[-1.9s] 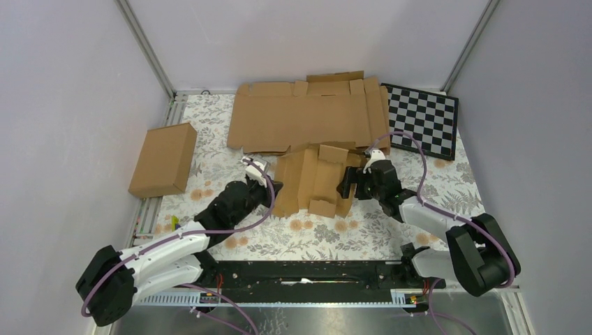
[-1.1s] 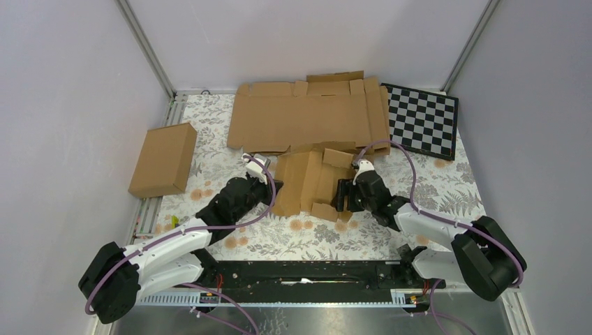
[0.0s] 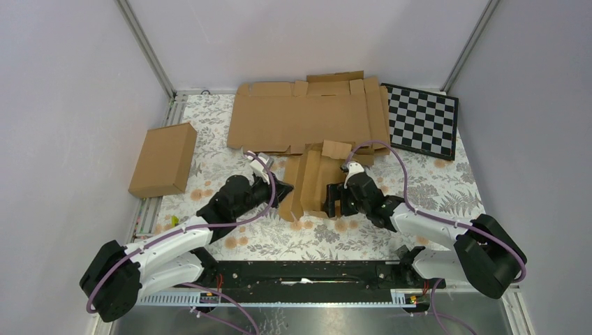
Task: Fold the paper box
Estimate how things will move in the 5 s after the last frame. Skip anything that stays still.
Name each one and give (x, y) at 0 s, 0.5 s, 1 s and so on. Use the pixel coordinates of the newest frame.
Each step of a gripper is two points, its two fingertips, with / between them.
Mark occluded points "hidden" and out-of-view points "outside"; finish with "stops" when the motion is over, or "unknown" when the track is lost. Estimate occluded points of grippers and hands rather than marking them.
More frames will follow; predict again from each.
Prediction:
brown cardboard box blank: (317, 180) (321, 182) (323, 187) stops
robot's left gripper: (293, 186)/(293, 186) (301, 189)/(301, 190) (309, 196)/(309, 196) (311, 199)/(311, 199) stops
robot's right gripper: (324, 207)/(344, 203) (324, 207)/(344, 202) (323, 207)/(343, 202) (322, 215)/(341, 209) (320, 223)/(339, 216) (318, 221)/(339, 215) (320, 212)/(342, 209) (326, 212)/(343, 212) (317, 221)/(338, 217) (316, 225)/(339, 217) (313, 225)/(336, 216)

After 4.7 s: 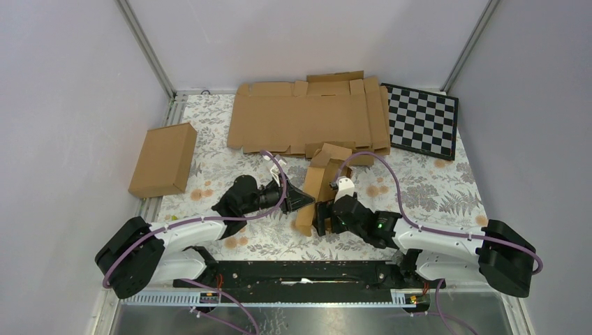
brown cardboard box blank: (324, 188) (324, 188) (323, 180) (319, 179) (319, 177) (318, 176) (317, 176) (319, 176) (321, 176) stops
robot's left gripper: (315, 199)/(315, 199) (313, 200)/(313, 200) (314, 195)/(314, 195) (309, 198)/(309, 198) (301, 199)/(301, 200) (293, 197)/(301, 204) (294, 179)/(299, 183) (299, 181)/(300, 182) (304, 185)/(305, 186) stops
robot's right gripper: (314, 223)/(337, 215) (319, 219)/(338, 213) (329, 192)/(339, 190) (336, 176)/(340, 175) (341, 171)/(341, 171) (346, 167)/(346, 167) (348, 169)/(348, 169) (336, 176)/(344, 174) (327, 190)/(350, 183) (330, 191)/(353, 185) (334, 193)/(356, 190)

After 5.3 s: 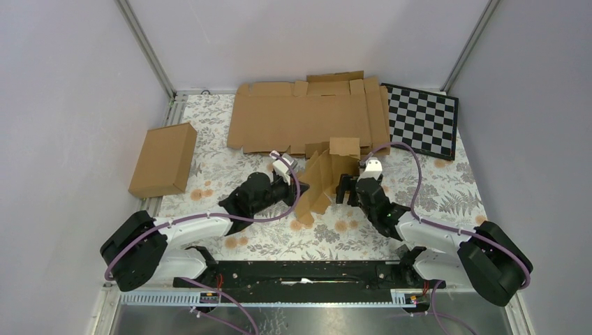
brown cardboard box blank: (327, 177) (329, 177) (334, 179) (336, 179) (339, 179) (341, 179) (343, 180) (343, 180) (345, 180) (344, 180) (338, 178)
robot's left gripper: (308, 185)/(309, 186) (310, 185)/(311, 185) (322, 188)/(323, 188) (326, 188)/(326, 189) (334, 190)/(334, 191) (332, 190)/(333, 191) (330, 191)/(330, 192) (328, 193)/(329, 194) stops
robot's right gripper: (337, 187)/(360, 187) (338, 189)/(360, 188) (336, 191)/(358, 189) (337, 192)/(358, 190) (336, 193)/(357, 190) (336, 194)/(359, 191) (343, 192)/(366, 191) (354, 186)/(374, 189) (353, 180)/(378, 184) (364, 177)/(389, 182) (360, 176)/(381, 180)

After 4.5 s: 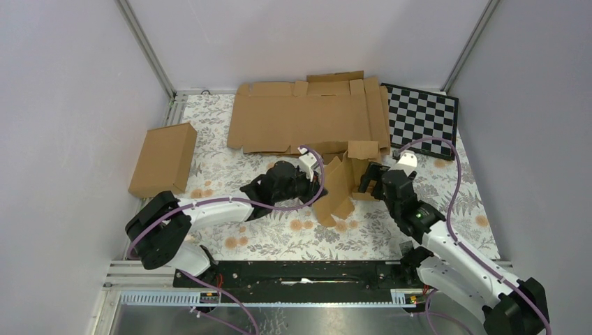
brown cardboard box blank: (344, 180) (338, 178) (332, 176) (330, 175) (332, 173) (332, 171) stops
robot's left gripper: (327, 191)/(328, 192) (326, 190)/(326, 190) (311, 186)/(311, 186) (312, 185)/(312, 186) stops
robot's right gripper: (363, 177)/(388, 182) (362, 177)/(384, 181) (338, 181)/(358, 181) (334, 192)/(354, 189) (341, 184)/(357, 184) (343, 173)/(360, 175) (339, 168)/(362, 171) (342, 170)/(360, 173) (344, 181)/(358, 184) (353, 182)/(353, 182) (349, 180)/(349, 180)

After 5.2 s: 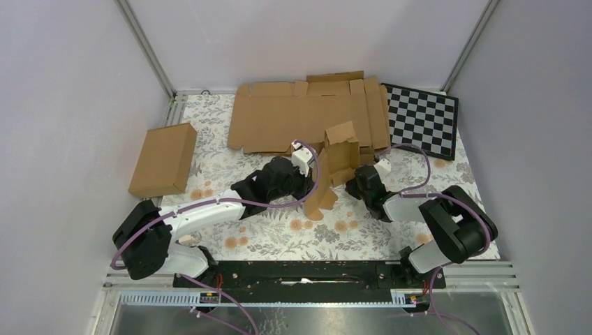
brown cardboard box blank: (334, 167) (333, 167) (332, 167) (331, 166) (329, 169) (317, 178) (304, 191) (297, 192) (287, 194) (274, 199) (274, 199)
robot's left gripper: (316, 185)/(317, 185) (316, 186)/(316, 186) (316, 186)/(317, 187) (316, 186)/(316, 187) (311, 186)/(313, 187) (305, 189)/(305, 189) (275, 185)/(294, 188) (258, 181)/(280, 181) (243, 203)/(243, 203) (238, 216)/(239, 216) (270, 203)/(282, 198)
robot's right gripper: (349, 182)/(349, 182) (342, 174)/(342, 174) (336, 171)/(336, 171) (337, 171)/(337, 171) (345, 158)/(361, 160) (343, 174)/(364, 175) (343, 192)/(363, 194) (347, 202)/(368, 207) (347, 204)/(369, 208) (339, 208)/(361, 209) (313, 201)/(327, 199)

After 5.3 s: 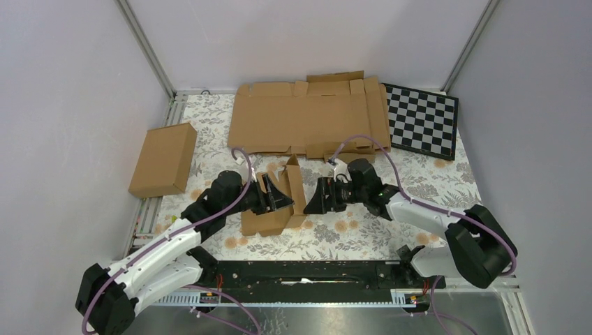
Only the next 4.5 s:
brown cardboard box blank: (274, 199) (274, 199) (273, 200) (270, 203) (268, 205) (267, 205) (267, 205) (275, 204) (286, 203) (293, 199)
robot's left gripper: (283, 203)/(293, 201) (287, 203)/(294, 200) (288, 201)/(294, 199) (284, 201)/(289, 199) (277, 202)/(283, 200) (271, 201)/(278, 198) (238, 201)/(260, 189) (220, 212)/(241, 194) (224, 208)/(245, 192) (236, 206)/(257, 193)
robot's right gripper: (304, 211)/(317, 209) (297, 219)/(311, 217) (292, 212)/(306, 212) (287, 215)/(301, 217) (279, 219)/(297, 216) (286, 206)/(305, 201) (280, 191)/(300, 184) (276, 198)/(298, 189) (295, 201)/(316, 194) (313, 198)/(333, 198)

